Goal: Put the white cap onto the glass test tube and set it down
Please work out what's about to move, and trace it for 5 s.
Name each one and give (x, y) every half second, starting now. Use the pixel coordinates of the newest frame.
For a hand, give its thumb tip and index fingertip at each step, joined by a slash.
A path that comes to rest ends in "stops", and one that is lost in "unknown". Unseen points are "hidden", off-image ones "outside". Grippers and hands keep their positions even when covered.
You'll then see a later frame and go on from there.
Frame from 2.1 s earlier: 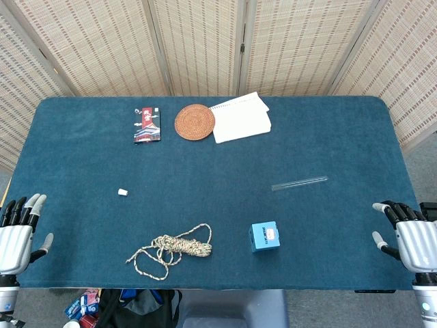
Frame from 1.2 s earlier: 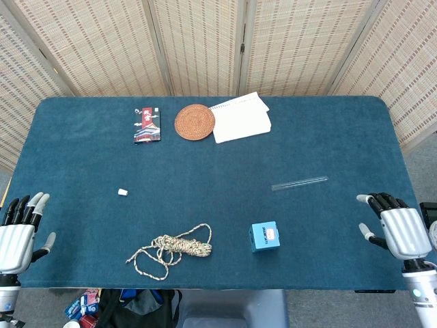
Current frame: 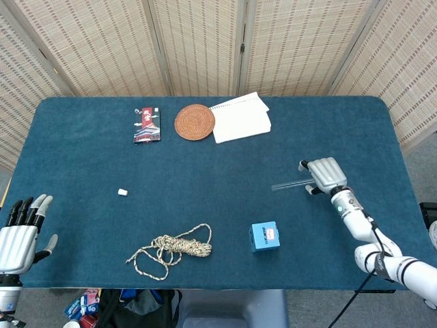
glass test tube: (300, 183) (300, 183) (300, 183) (300, 183) (300, 183) (298, 178) (296, 174) (301, 177) (303, 181) (305, 182) (307, 182)
left robot hand: (55, 236)/(51, 197) (57, 238)/(53, 199) (59, 237)/(55, 199) (59, 238)/(55, 199) (58, 238)/(55, 199) (63, 229)/(62, 193) (75, 205)/(80, 175) (93, 199)/(99, 183) (106, 199)/(110, 188) (114, 200)/(118, 190) (122, 201)/(127, 193)
right robot hand: (307, 187)/(300, 169) (303, 188)/(298, 175) (301, 188)/(298, 178) (301, 188)/(299, 180) (301, 187)/(299, 179) (299, 183)/(297, 175) (295, 178)/(293, 169) (300, 182)/(299, 173) (302, 186)/(301, 177) (304, 187)/(303, 178) (306, 187)/(305, 178)

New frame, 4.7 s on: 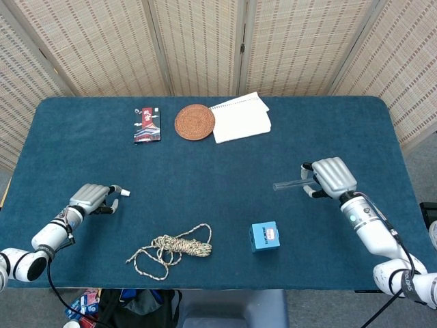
white cap: (126, 193) (130, 193) (130, 193) (130, 193) (130, 193) (130, 193) (130, 193) (130, 194) (132, 193) (135, 183) (146, 173)
glass test tube: (306, 182) (308, 182) (308, 182) (309, 183) (310, 184) (311, 184) (312, 184) (312, 184) (313, 184) (302, 185) (268, 183)
left robot hand: (117, 200)/(121, 191) (125, 202)/(132, 195) (120, 190)/(125, 172) (118, 195)/(127, 174) (123, 198)/(132, 181) (128, 198)/(133, 185) (128, 198)/(132, 187) (129, 198)/(132, 189) (130, 197)/(132, 189) (133, 187)/(135, 178) (143, 177)/(146, 167)
right robot hand: (305, 187)/(304, 178) (307, 187)/(306, 178) (307, 187)/(306, 178) (308, 187)/(307, 179) (309, 188)/(307, 180) (310, 189)/(308, 180) (310, 189)/(309, 181) (310, 189)/(309, 181) (311, 189)/(310, 181) (299, 190)/(298, 181) (264, 188)/(262, 179)

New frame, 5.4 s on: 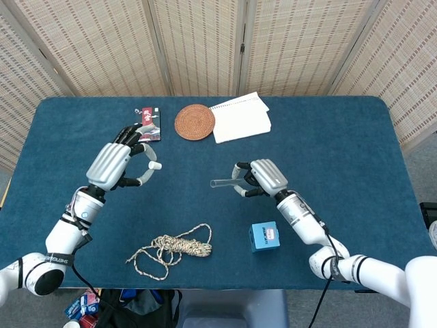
white cap: (155, 165) (174, 169) (186, 171) (190, 172) (192, 173) (192, 174) (192, 175) (195, 177) (194, 176) (202, 176) (211, 183)
glass test tube: (241, 181) (226, 177) (220, 175) (219, 176) (219, 176) (219, 177) (218, 177) (218, 176) (220, 176) (229, 178) (238, 184)
left robot hand: (152, 170)/(154, 159) (171, 174)/(174, 163) (183, 176)/(186, 165) (187, 177)/(190, 166) (188, 178)/(191, 167) (188, 178)/(191, 167) (189, 179)/(192, 168) (192, 182)/(195, 171) (187, 182)/(192, 166) (170, 183)/(179, 142) (153, 185)/(159, 144)
right robot hand: (236, 187)/(234, 178) (222, 181)/(220, 172) (216, 180)/(215, 171) (214, 180)/(213, 172) (212, 181)/(211, 172) (212, 181)/(211, 172) (211, 181)/(210, 173) (210, 182)/(209, 173) (213, 181)/(213, 172) (229, 183)/(229, 175) (239, 188)/(239, 181)

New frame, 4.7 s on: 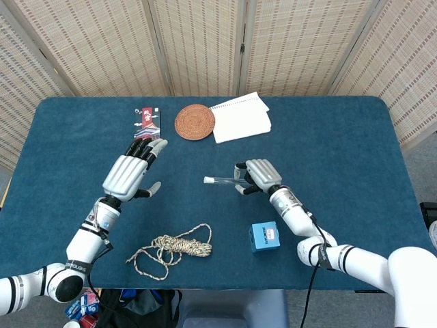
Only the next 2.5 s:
white cap: (209, 180) (213, 185) (215, 195) (214, 188) stops
left robot hand: (159, 184)/(166, 142) (149, 186)/(155, 146) (147, 188)/(154, 148) (130, 184)/(132, 143) (83, 188)/(79, 153) (60, 216)/(55, 181)
right robot hand: (237, 186)/(237, 178) (241, 190)/(240, 182) (242, 195)/(240, 182) (253, 185)/(248, 163) (320, 180)/(316, 165) (365, 215)/(363, 197)

